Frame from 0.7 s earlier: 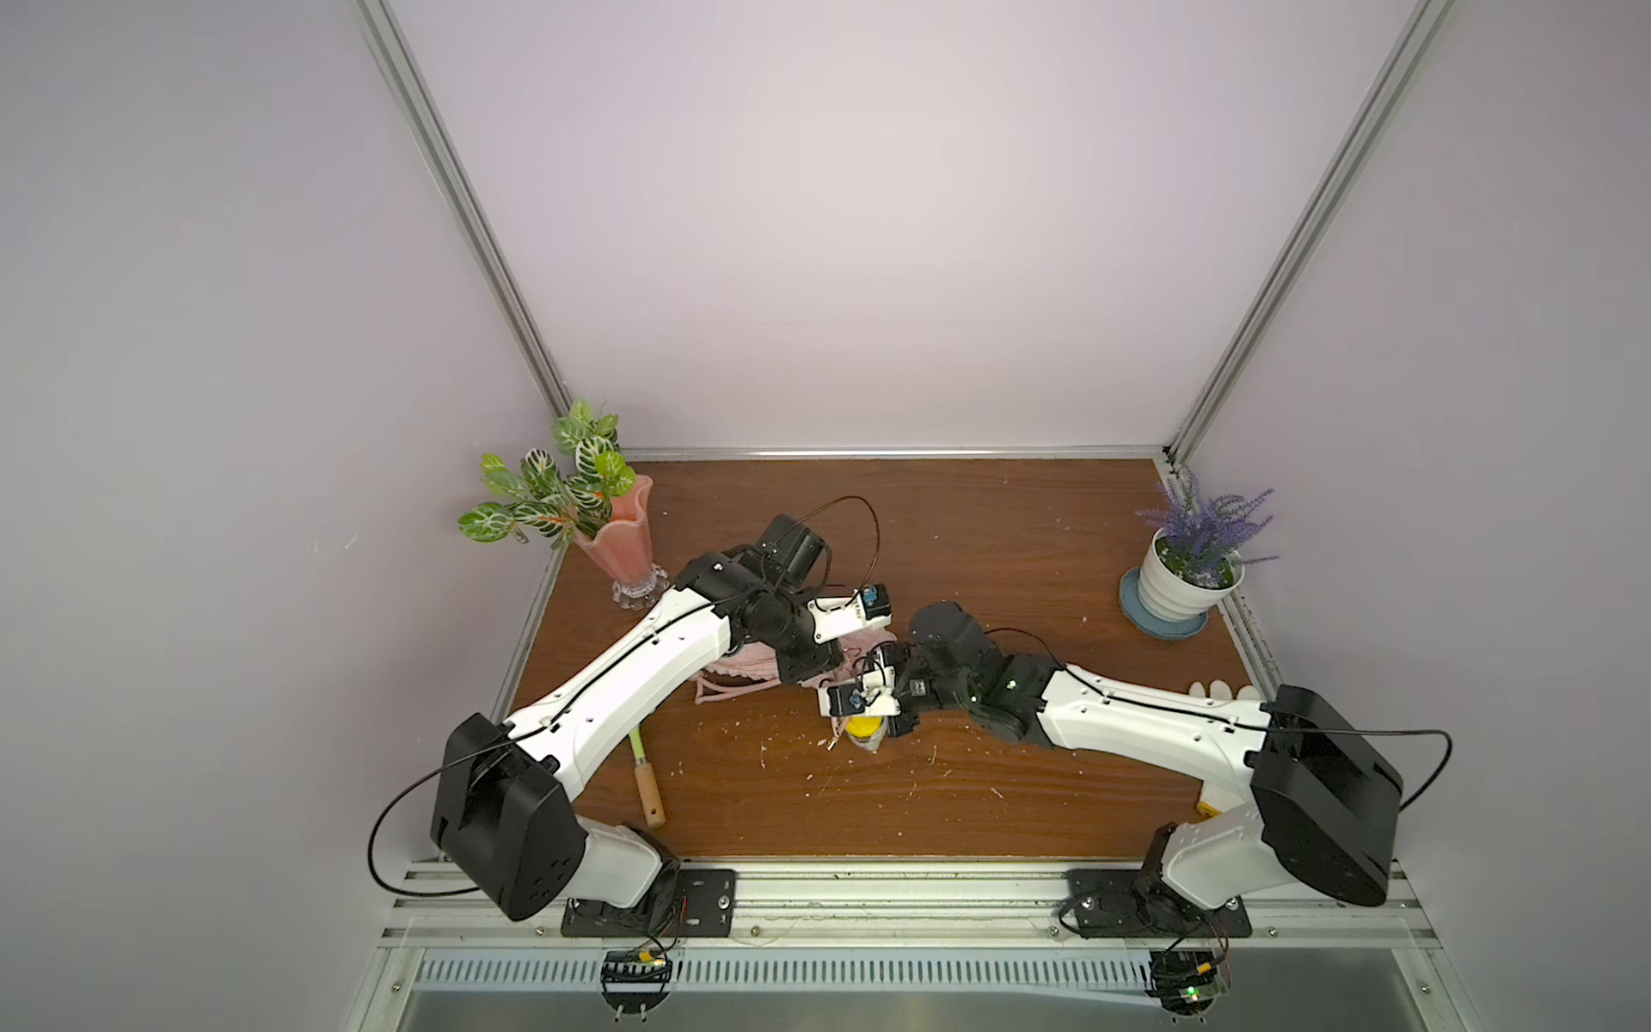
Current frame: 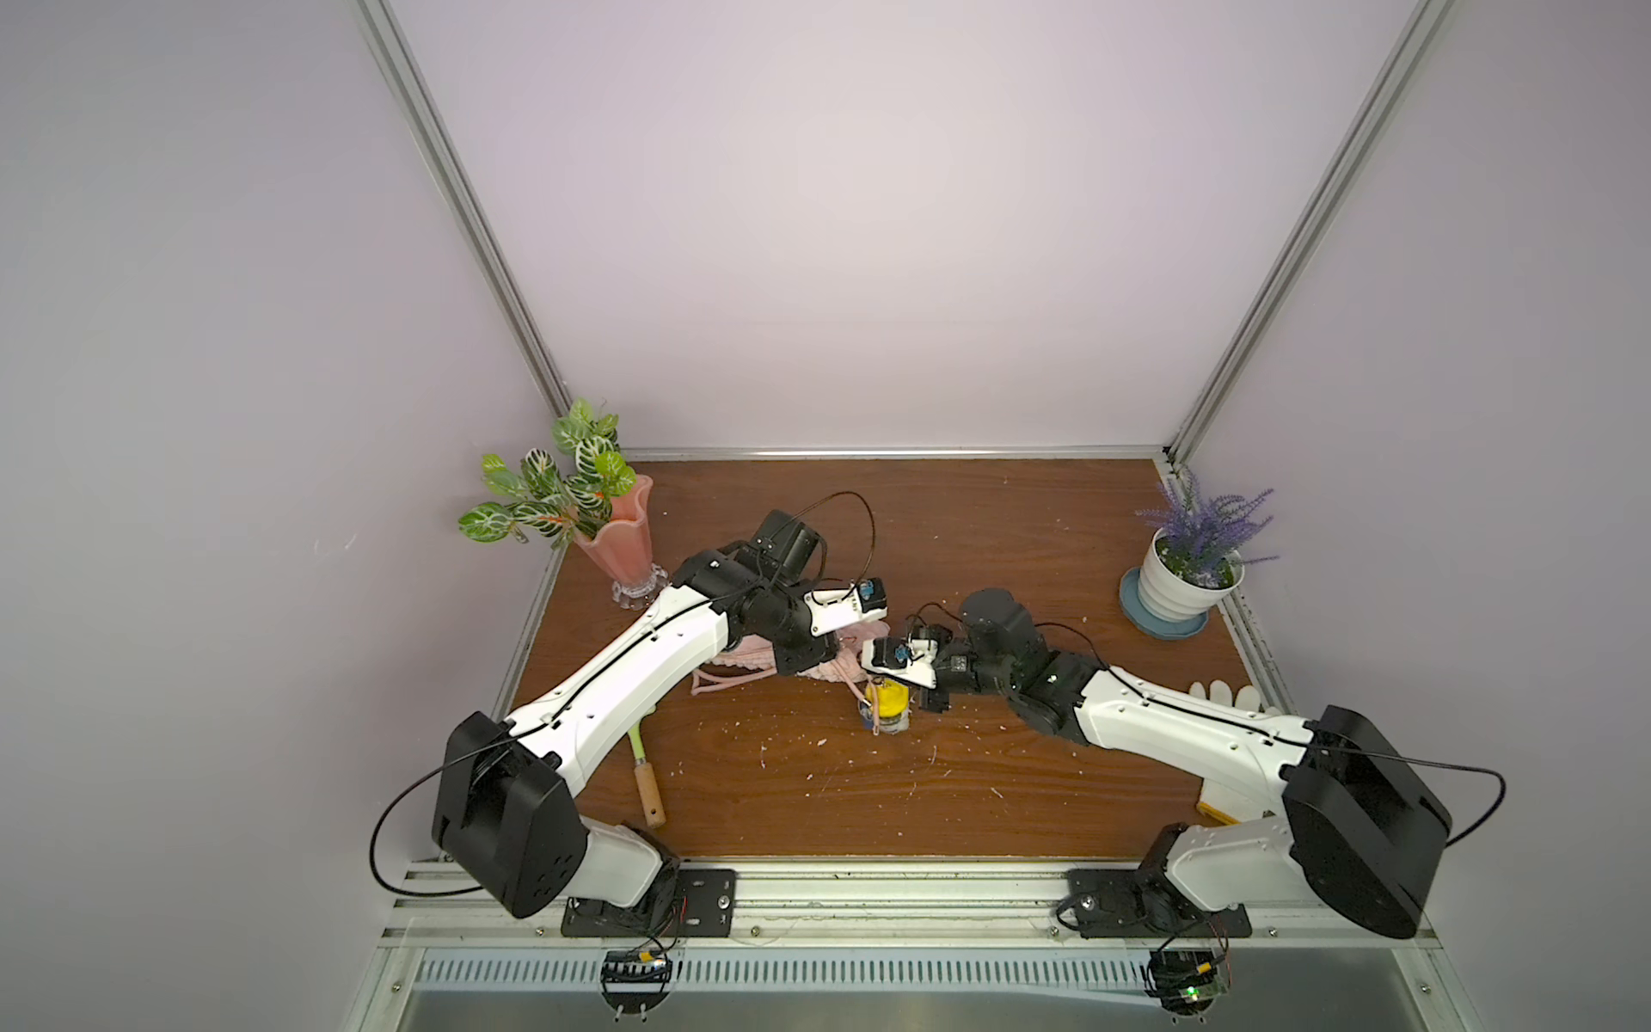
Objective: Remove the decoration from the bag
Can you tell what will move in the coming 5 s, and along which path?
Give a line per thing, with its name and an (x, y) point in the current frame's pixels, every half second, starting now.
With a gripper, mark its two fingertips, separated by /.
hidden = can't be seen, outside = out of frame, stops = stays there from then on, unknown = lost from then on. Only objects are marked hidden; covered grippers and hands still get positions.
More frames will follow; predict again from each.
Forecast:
left gripper: (828, 668)/(836, 655) (828, 668)/(836, 655) (828, 668)/(836, 655) (828, 670)/(836, 657) (830, 676)/(837, 664) (835, 679)/(843, 666) (834, 683)/(841, 669) (832, 687)/(839, 672) (835, 685)/(841, 670) (839, 688)/(845, 674) (839, 704)/(847, 688)

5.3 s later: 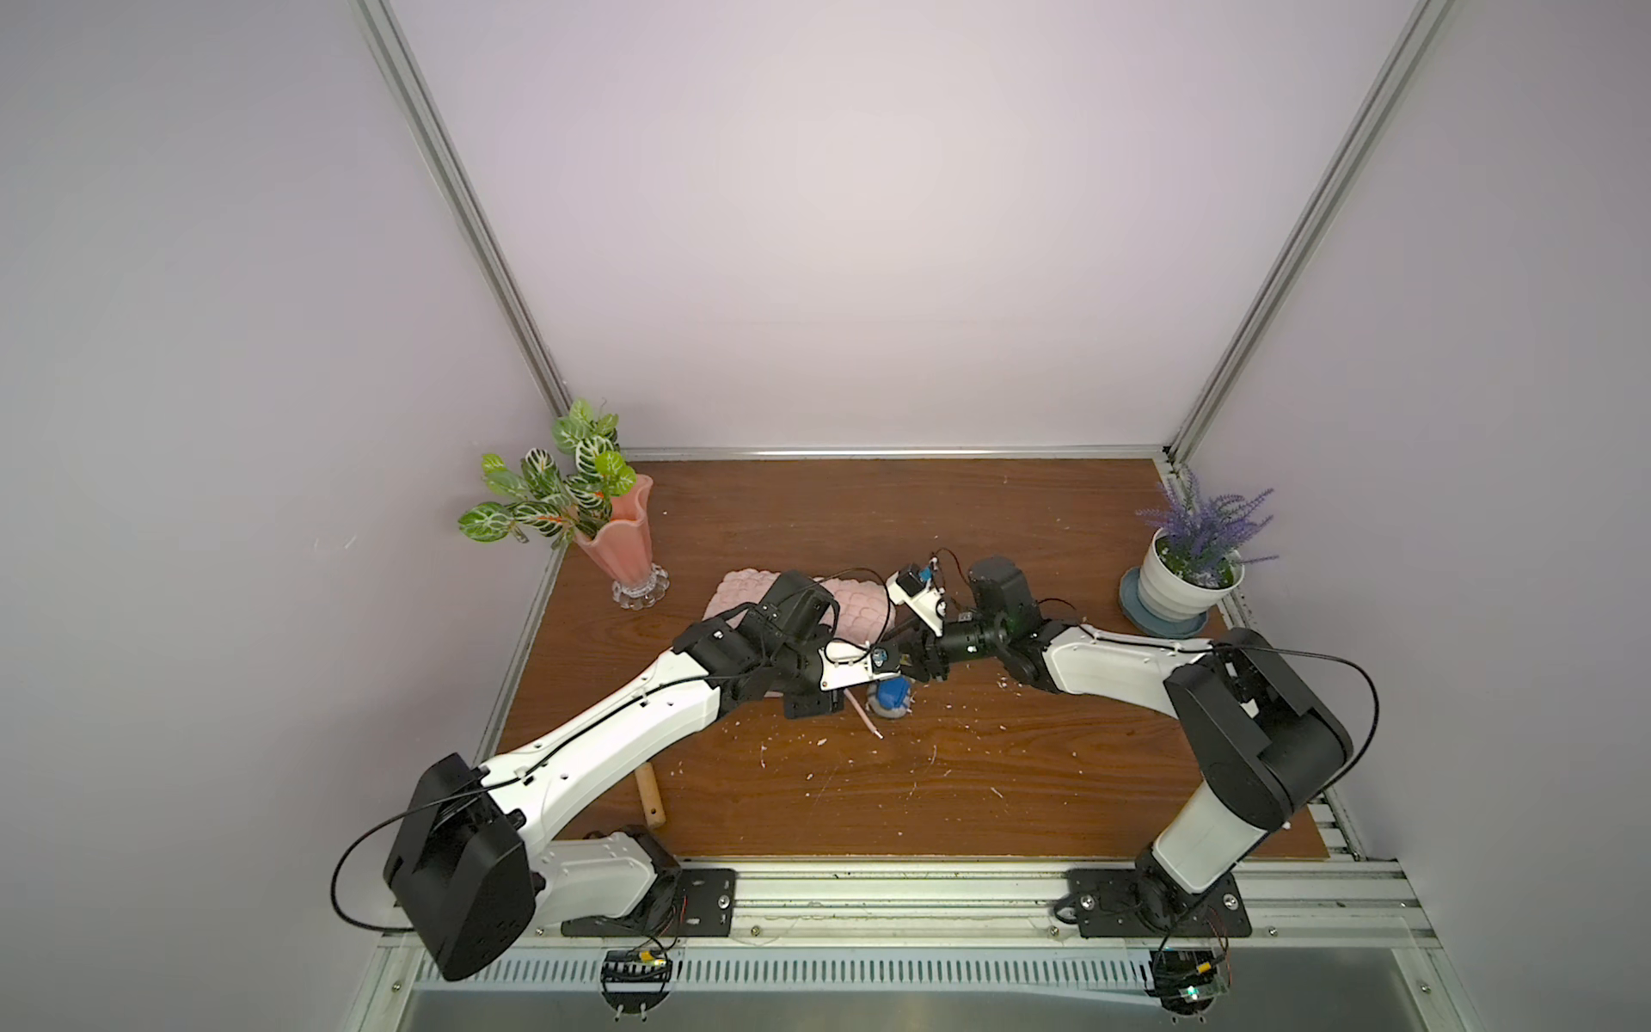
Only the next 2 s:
left gripper: (843, 707)/(851, 691) (854, 704)/(862, 689) (862, 679)/(869, 666) (731, 675)/(781, 648) (601, 672)/(694, 630)
right gripper: (877, 666)/(877, 650) (916, 648)/(900, 627) (975, 653)/(949, 622) (1016, 652)/(1004, 614) (1057, 650)/(1059, 605)

